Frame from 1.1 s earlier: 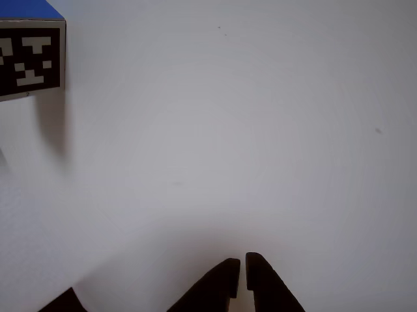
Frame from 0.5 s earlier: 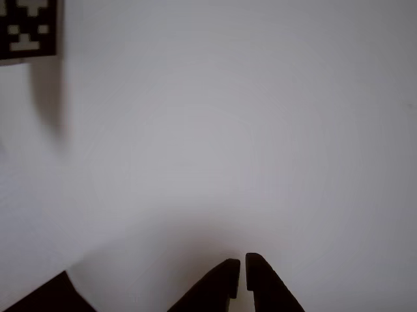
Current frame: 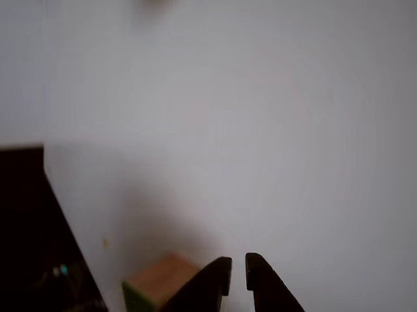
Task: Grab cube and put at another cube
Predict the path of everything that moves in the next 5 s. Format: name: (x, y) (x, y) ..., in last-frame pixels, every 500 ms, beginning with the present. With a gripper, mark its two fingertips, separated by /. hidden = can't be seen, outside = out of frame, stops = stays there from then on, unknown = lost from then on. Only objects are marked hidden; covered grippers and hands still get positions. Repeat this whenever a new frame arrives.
wooden cube with green face: (167, 296) (206, 235) (186, 225) (177, 202) (181, 226) (175, 285) (180, 277) stops
black gripper: (227, 257)/(251, 253) (177, 248)/(252, 250) (118, 252)/(252, 250) (83, 256)/(252, 250) (72, 258)/(252, 250) (92, 254)/(253, 249) (106, 254)/(253, 249) stops

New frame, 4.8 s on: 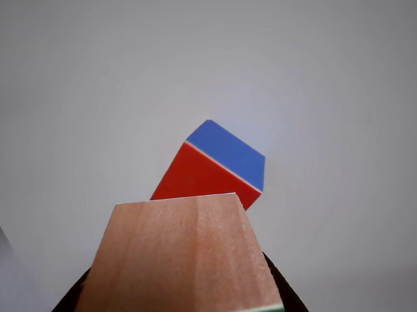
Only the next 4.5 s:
wooden cube with green face: (180, 276) (180, 276) (180, 276) (180, 276) (180, 275) (165, 246) (214, 28) (257, 56) hidden hidden
black gripper: (106, 254)/(253, 249) (106, 254)/(253, 249) (106, 254)/(253, 249) (106, 254)/(253, 249) (105, 254)/(253, 249) (93, 254)/(253, 249) (100, 252)/(253, 249) (233, 259)/(251, 253) (236, 259)/(251, 253) (238, 259)/(251, 253)

